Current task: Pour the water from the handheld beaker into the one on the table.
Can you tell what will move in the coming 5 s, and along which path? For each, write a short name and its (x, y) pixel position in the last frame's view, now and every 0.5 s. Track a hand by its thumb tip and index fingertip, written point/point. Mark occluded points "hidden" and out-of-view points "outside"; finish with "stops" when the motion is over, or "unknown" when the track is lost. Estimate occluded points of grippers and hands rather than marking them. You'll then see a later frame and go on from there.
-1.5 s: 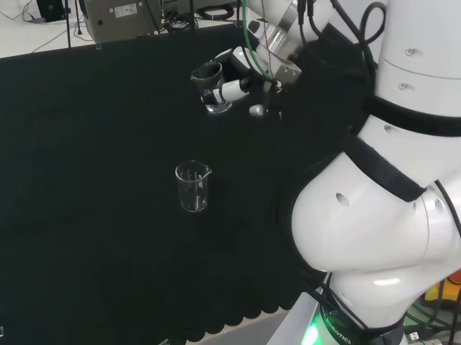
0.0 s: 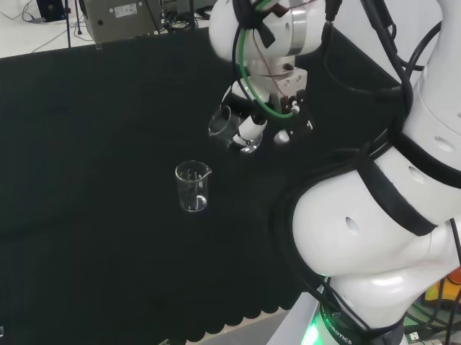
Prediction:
clear glass beaker: (235, 130) (231, 137) (227, 144) (223, 148) (220, 149) (219, 149) (218, 150) (217, 151) (215, 151) (212, 153) (206, 152)
white and black robot hand: (233, 148)/(225, 112) (231, 156)/(221, 120) (228, 164)/(216, 128) (226, 168)/(212, 132) (224, 171)/(210, 134) (222, 171)/(208, 136) (221, 171)/(207, 137) (220, 172)/(206, 138) (218, 172)/(204, 139) (216, 172)/(201, 141) (210, 170)/(196, 140)

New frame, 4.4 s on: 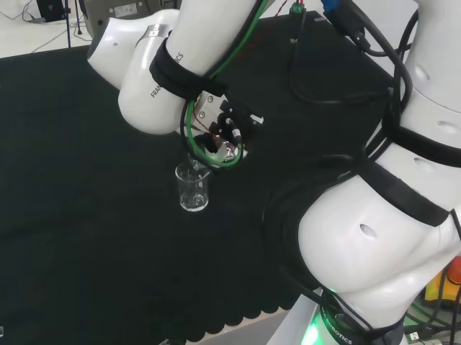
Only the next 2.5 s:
clear glass beaker: (213, 152) (209, 154) (197, 144) (203, 152) (205, 156) (204, 156)
white and black robot hand: (217, 172)/(202, 140) (213, 172)/(198, 142) (200, 164)/(187, 133) (207, 170)/(194, 140) stops

